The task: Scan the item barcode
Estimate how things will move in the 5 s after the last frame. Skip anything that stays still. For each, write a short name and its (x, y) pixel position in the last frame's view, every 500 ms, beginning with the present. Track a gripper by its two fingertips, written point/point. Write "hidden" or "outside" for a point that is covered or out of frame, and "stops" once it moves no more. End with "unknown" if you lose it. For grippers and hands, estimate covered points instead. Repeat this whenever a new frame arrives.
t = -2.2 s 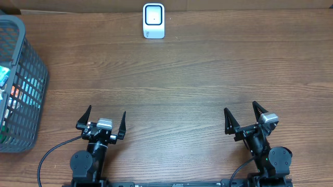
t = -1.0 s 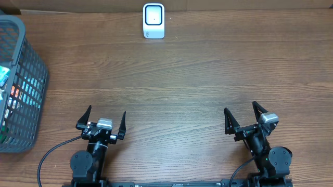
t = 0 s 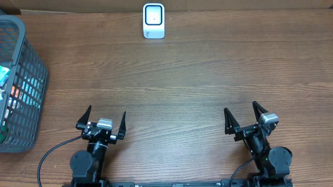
robot's left gripper: (92, 106)/(120, 112) (92, 106)/(120, 112) (92, 106)/(120, 112) (92, 106)/(120, 112) (92, 106)/(120, 112) (92, 106)/(120, 112) (92, 106)/(120, 112) (88, 102)/(119, 107) (81, 85)/(115, 93) (94, 33)/(125, 46) (93, 25)/(123, 33)

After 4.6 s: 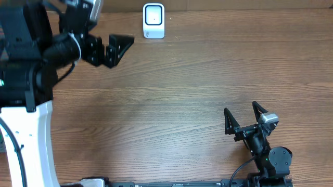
robot's left gripper: (98, 22)/(128, 37) (70, 27)/(102, 28) outside outside (20, 95)/(30, 83) (21, 102)/(31, 91) (29, 99)/(31, 98) (26, 95)/(26, 95) outside outside (1, 91)/(12, 75)

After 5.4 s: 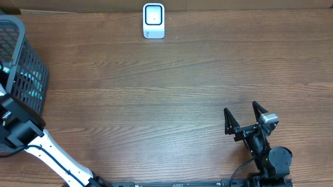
teal plastic packet: (26, 86) (27, 83) (16, 72) (11, 44) (65, 42) (163, 75) (182, 89) (185, 93) stops
robot's left gripper: (22, 102)/(32, 89) (30, 89)/(32, 87) (22, 85)/(22, 85) outside (80, 48)/(81, 48) (154, 76)/(154, 76) (173, 92)/(177, 91) (147, 79)/(162, 75) (28, 42)/(48, 29) outside outside/(6, 79)

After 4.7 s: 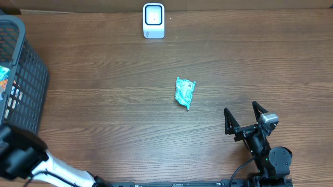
small orange and white pack: (6, 85) hidden hidden hidden hidden hidden (16, 24) (74, 51) (133, 78) (169, 95) (169, 95)
robot's left gripper: outside (1, 94)/(17, 76) (12, 97)/(24, 85) (14, 94)/(21, 86) (19, 91)/(19, 91) outside (30, 44)/(30, 43) (129, 72)/(130, 72) (164, 94)/(165, 94) (156, 93)/(170, 91) (81, 32)/(98, 25)

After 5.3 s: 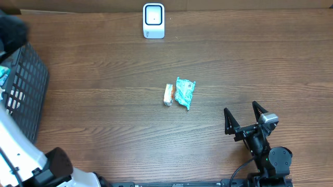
jar with green lid: hidden (4, 135) (4, 135) (4, 135) (4, 134) (4, 133) (4, 132) hidden hidden (58, 28) (127, 68)
robot's left gripper: outside/(14, 35) outside outside outside outside/(7, 124) outside/(4, 128) outside/(5, 124) outside outside (47, 33)/(60, 24) (118, 63)/(132, 61)

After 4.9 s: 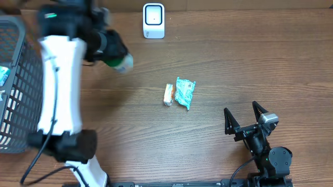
jar with green lid: (119, 61) (145, 86) (150, 92) stops
robot's left gripper: (107, 56)/(122, 53) (140, 81)/(152, 82) (137, 86)/(160, 87) (102, 32)/(132, 27) outside outside outside outside/(15, 107) outside/(18, 118) outside/(0, 125) outside

